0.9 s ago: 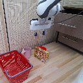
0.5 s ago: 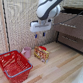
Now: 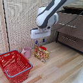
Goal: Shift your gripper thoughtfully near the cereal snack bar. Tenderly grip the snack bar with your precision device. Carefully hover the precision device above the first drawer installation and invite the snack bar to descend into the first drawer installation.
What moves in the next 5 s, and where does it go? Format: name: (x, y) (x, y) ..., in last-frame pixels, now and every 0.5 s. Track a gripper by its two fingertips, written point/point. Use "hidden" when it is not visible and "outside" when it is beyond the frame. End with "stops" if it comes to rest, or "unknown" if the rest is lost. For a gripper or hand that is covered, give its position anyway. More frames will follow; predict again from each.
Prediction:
yellow cereal snack box: (41, 55) (41, 55) (41, 55) (41, 55) (42, 53) (43, 46) (44, 35) (45, 22) hidden hidden hidden
gripper: (44, 42)/(37, 43) (44, 47)/(38, 49) (45, 52)/(38, 54) (44, 52)/(38, 54) (42, 52)/(40, 52) (44, 43)/(42, 44) (44, 33)/(42, 33) (45, 20)/(43, 21) (49, 7)/(47, 7) outside outside

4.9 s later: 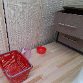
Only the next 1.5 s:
yellow cereal snack box: hidden hidden (77, 0) (75, 10)

